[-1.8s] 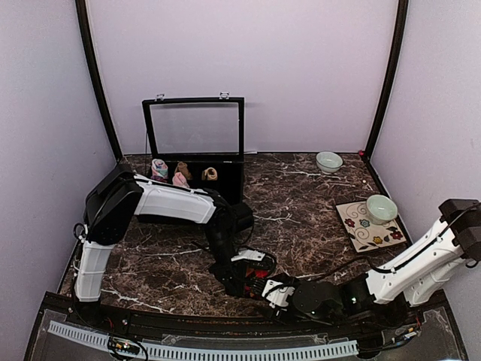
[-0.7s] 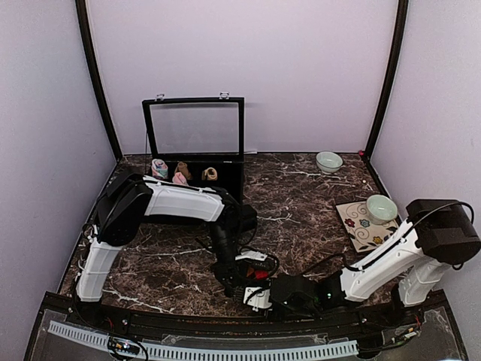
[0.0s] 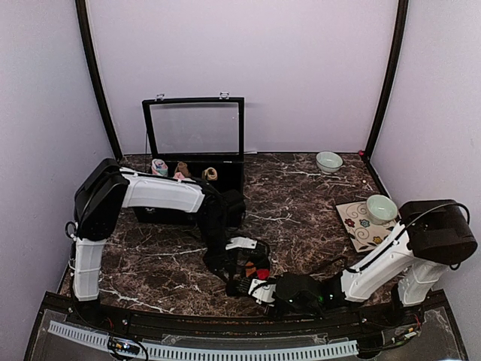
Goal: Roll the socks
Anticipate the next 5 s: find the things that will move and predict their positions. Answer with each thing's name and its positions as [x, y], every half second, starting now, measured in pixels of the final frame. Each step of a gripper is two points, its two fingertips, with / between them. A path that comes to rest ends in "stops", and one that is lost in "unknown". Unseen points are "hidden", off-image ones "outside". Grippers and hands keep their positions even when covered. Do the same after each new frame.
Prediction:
left gripper: [225, 281]/[232, 278] [217, 275]/[222, 271] [220, 296]/[238, 285] [232, 294]/[248, 286] [240, 292]/[255, 286] [241, 293]/[256, 285] [244, 293]/[257, 285] [245, 293]/[257, 285] [243, 293]/[256, 285] [245, 294]/[258, 285] [250, 293]/[262, 285]
right gripper: [229, 292]/[232, 283] [243, 290]/[247, 281] [250, 291]/[254, 283] [253, 292]/[255, 284] [255, 292]/[256, 284] [254, 291]/[256, 284] [255, 291]/[256, 284] [256, 291]/[256, 284] [255, 291]/[256, 284] [260, 288]/[261, 279] [278, 282]/[278, 272]

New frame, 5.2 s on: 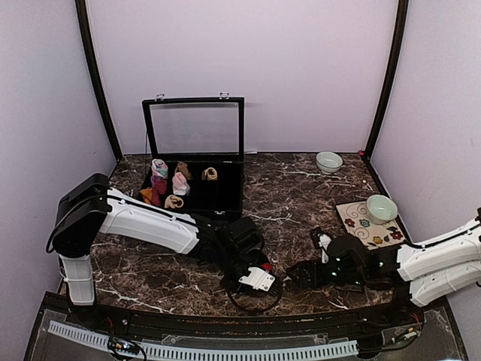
black red orange argyle socks: [256, 272] [256, 271] [255, 268] [252, 265] [250, 264] [247, 264] [242, 263] stops
left gripper: [252, 292]/[263, 284] [251, 286]/[261, 281] [247, 284]/[255, 278] [242, 282]/[249, 277] [238, 279]/[245, 274] [234, 276]/[242, 272] [212, 262]/[218, 255] [205, 260]/[213, 249] [219, 274]/[230, 265] [231, 274]/[242, 265] [232, 274]/[244, 265]
right gripper: [286, 281]/[286, 269] [312, 271]/[299, 248] [298, 289]/[287, 258] [250, 280]/[249, 268] [244, 277]/[243, 266] [238, 275]/[237, 264] [235, 274]/[234, 263] [238, 276]/[237, 265] [244, 277]/[241, 268] [246, 274]/[243, 265] [246, 274]/[244, 265]

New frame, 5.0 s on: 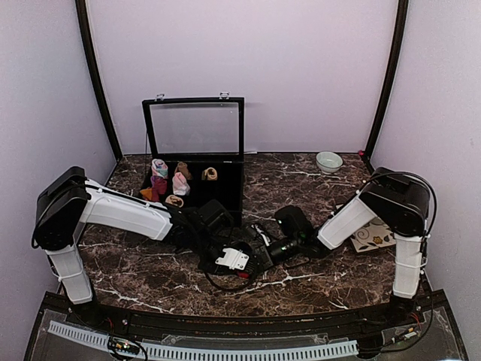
left gripper: [232, 275]/[243, 265] [236, 272]/[245, 265] [238, 272]/[246, 265] [239, 271]/[246, 266] [240, 271]/[246, 266] [239, 272]/[246, 267] [237, 272]/[244, 267] [228, 271]/[237, 265] [198, 237]/[215, 229] [197, 248]/[213, 238] [220, 281]/[233, 266]
right gripper: [246, 274]/[243, 265] [253, 270]/[250, 261] [275, 267]/[266, 253] [290, 265]/[278, 245] [267, 278]/[268, 254] [242, 275]/[240, 261] [237, 274]/[236, 262] [241, 274]/[238, 263] [243, 274]/[240, 264] [245, 272]/[243, 262] [247, 270]/[245, 261]

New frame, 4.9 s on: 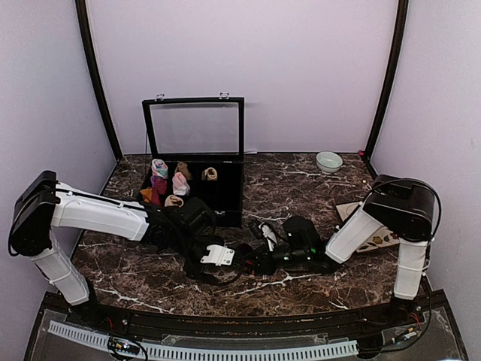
black red orange argyle socks: [244, 260] [245, 260] [245, 259] [246, 258] [248, 258] [250, 258] [252, 258] [252, 263] [251, 269] stops
left gripper: [216, 283]/[228, 267] [231, 276]/[242, 264] [238, 272]/[249, 263] [241, 269]/[252, 262] [243, 268]/[253, 261] [245, 266]/[253, 261] [247, 264]/[253, 260] [247, 268]/[252, 264] [245, 273]/[251, 269] [244, 274]/[250, 270] [232, 279]/[243, 271]
right gripper: [247, 270]/[245, 262] [249, 268]/[247, 260] [250, 267]/[248, 259] [255, 266]/[252, 257] [267, 265]/[262, 252] [285, 263]/[274, 247] [302, 261]/[286, 242] [284, 271]/[275, 250] [254, 280]/[253, 261] [245, 277]/[243, 264] [242, 275]/[242, 265]

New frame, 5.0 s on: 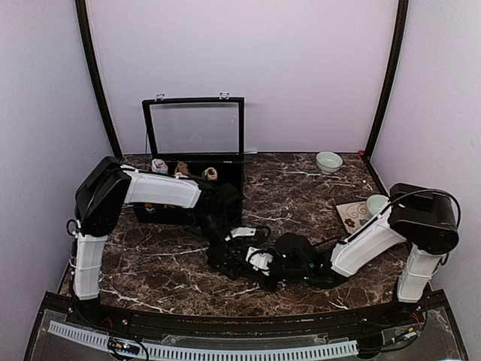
black red orange argyle socks: [248, 269] [249, 267] [249, 265] [250, 263] [251, 258] [251, 247] [245, 228] [235, 204] [224, 181] [220, 177] [216, 175]
left gripper: [232, 278]/[243, 272] [230, 283]/[241, 268] [227, 287]/[239, 264] [234, 284]/[245, 262] [242, 273]/[251, 259] [244, 257]/[253, 248] [240, 239]/[246, 229] [233, 221]/[233, 208] [225, 202]/[220, 186] [221, 196]/[216, 180] [217, 191]/[213, 174]
right gripper: [242, 275]/[241, 265] [245, 273]/[244, 263] [249, 271]/[247, 262] [250, 269]/[248, 260] [251, 262]/[248, 253] [249, 249]/[247, 240] [252, 225]/[251, 215] [259, 194]/[258, 180] [265, 163]/[266, 145] [247, 163]/[248, 149] [226, 167]/[228, 156]

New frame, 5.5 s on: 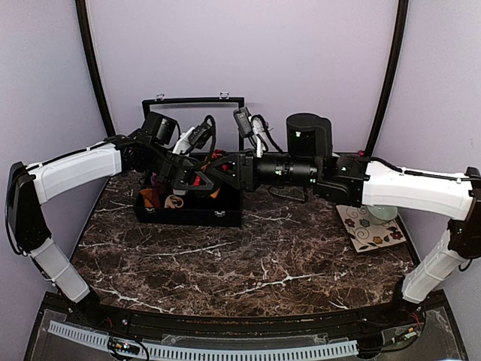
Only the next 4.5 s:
black red orange argyle socks: [212, 173] [211, 171] [210, 171] [208, 179] [209, 184] stops
left gripper: [213, 186]/[210, 169] [176, 188]/[176, 174] [134, 193]/[137, 181] [134, 198]/[138, 187] [134, 199]/[138, 188] [134, 199]/[138, 188] [136, 201]/[139, 189] [138, 209]/[142, 195] [139, 217]/[143, 201] [136, 214]/[140, 197]
right gripper: [205, 170]/[208, 162] [205, 172]/[206, 163] [206, 177]/[205, 165] [204, 186]/[203, 175] [203, 192]/[201, 183] [205, 188]/[198, 176] [267, 192]/[262, 177] [330, 207]/[329, 190] [360, 218]/[362, 202] [365, 211]/[367, 196]

